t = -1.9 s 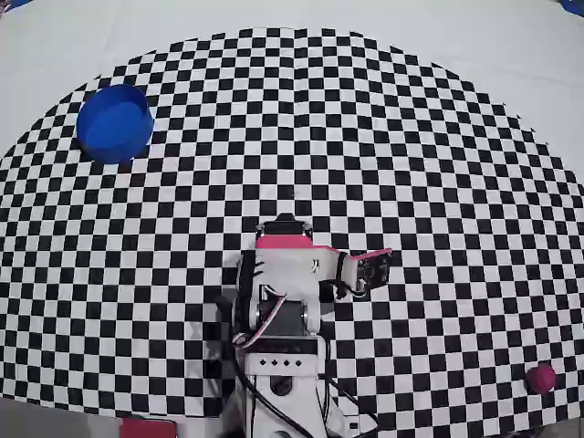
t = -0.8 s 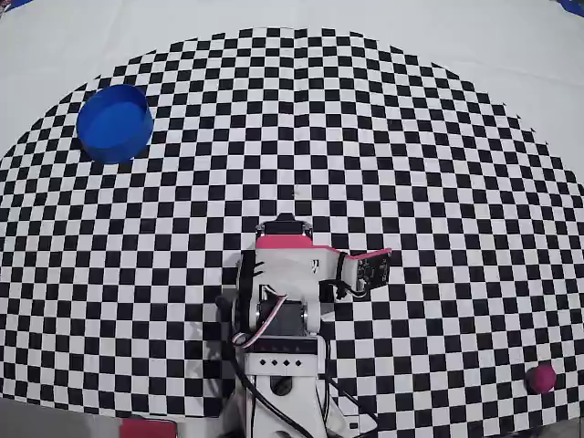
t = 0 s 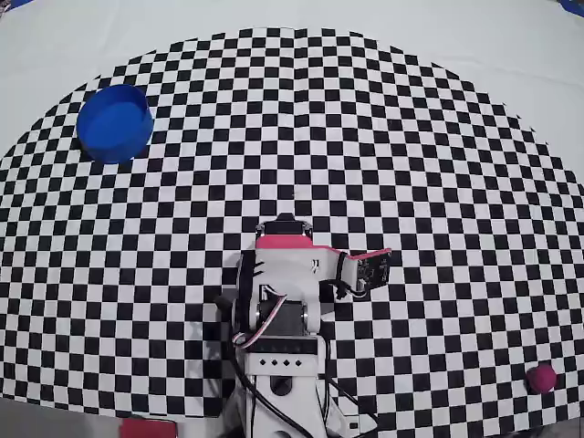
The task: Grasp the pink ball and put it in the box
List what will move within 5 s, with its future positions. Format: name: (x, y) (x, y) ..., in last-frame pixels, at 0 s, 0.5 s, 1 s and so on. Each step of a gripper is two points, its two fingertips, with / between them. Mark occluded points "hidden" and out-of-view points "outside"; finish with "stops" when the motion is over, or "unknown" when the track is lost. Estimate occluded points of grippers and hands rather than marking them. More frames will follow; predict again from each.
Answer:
gripper: (294, 196)/(294, 196) (294, 196)/(294, 196) (294, 196)/(294, 196) (294, 196)/(294, 196) (294, 196)/(294, 196) (294, 196)/(294, 196) (295, 190)/(294, 189) (301, 155)/(278, 142) (304, 120)/(266, 121) (304, 116)/(266, 118) (308, 115)/(265, 115)

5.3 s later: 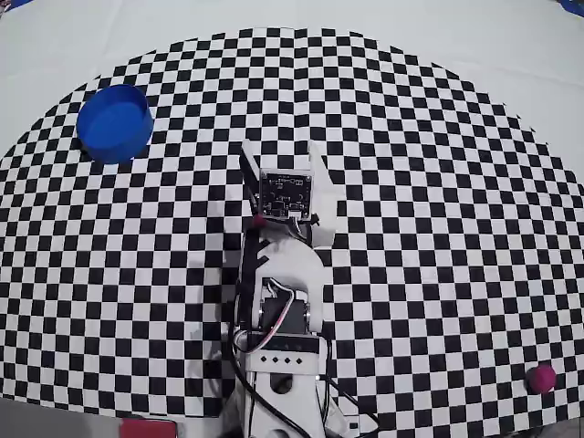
gripper: (311, 115)/(267, 115) (340, 115)/(297, 111) (379, 123)/(336, 113) (417, 136)/(376, 120) (449, 152)/(410, 131) (481, 176)/(445, 149) (511, 206)/(480, 174) (537, 241)/(511, 205) (555, 276)/(534, 237) (564, 303)/(548, 261) (570, 329)/(559, 286)

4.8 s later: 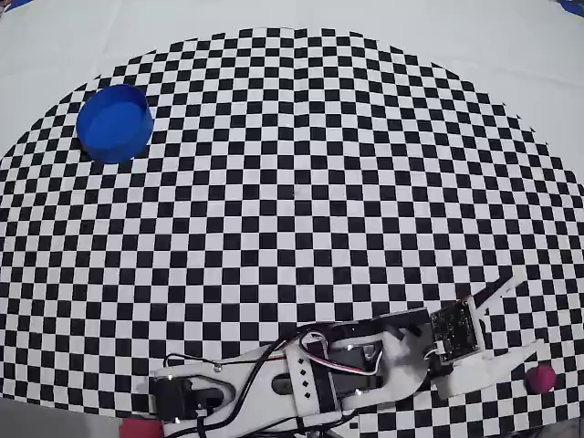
gripper: (568, 320)/(556, 278) (572, 342)/(563, 298) (572, 347)/(564, 303) (571, 356)/(565, 313) (571, 362)/(567, 318) (571, 362)/(566, 319) (571, 366)/(567, 323) (569, 369)/(565, 326) (567, 375)/(564, 335) (570, 380)/(568, 340) (574, 380)/(572, 341)

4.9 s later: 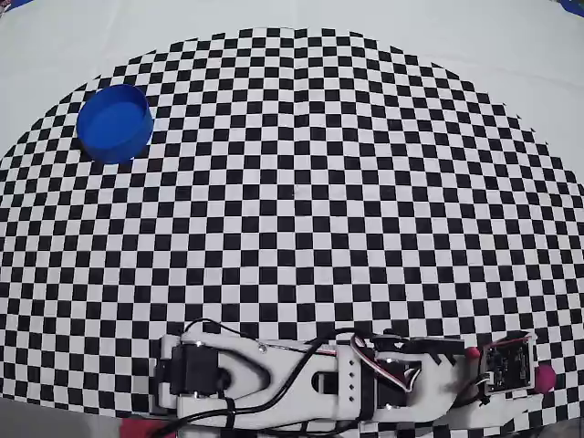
gripper: (575, 379)/(573, 340) (579, 382)/(578, 344) (581, 387)/(581, 351) (579, 390)/(579, 354) (582, 390)/(582, 355) (582, 390)/(582, 356) outside outside outside outside outside

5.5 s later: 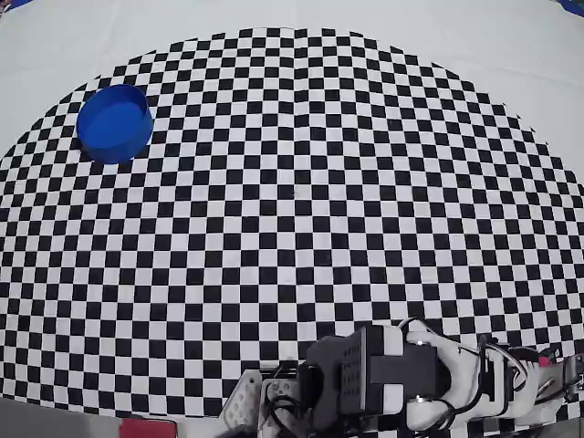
gripper: outside outside outside outside outside (582, 386)/(582, 358) (581, 386)/(580, 357) (580, 386)/(579, 357) (579, 386)/(578, 357) (579, 387)/(578, 369) (579, 387)/(579, 374)

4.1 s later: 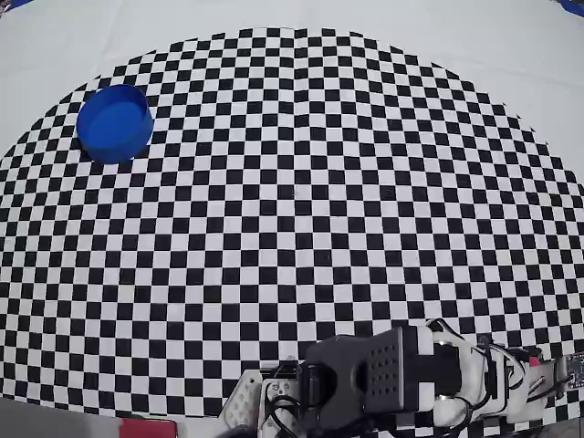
gripper: (579, 386)/(578, 357) (578, 387)/(578, 374) (579, 387)/(579, 374) outside outside outside outside outside outside/(578, 227) (544, 177)/(532, 166) (483, 117)/(468, 109)

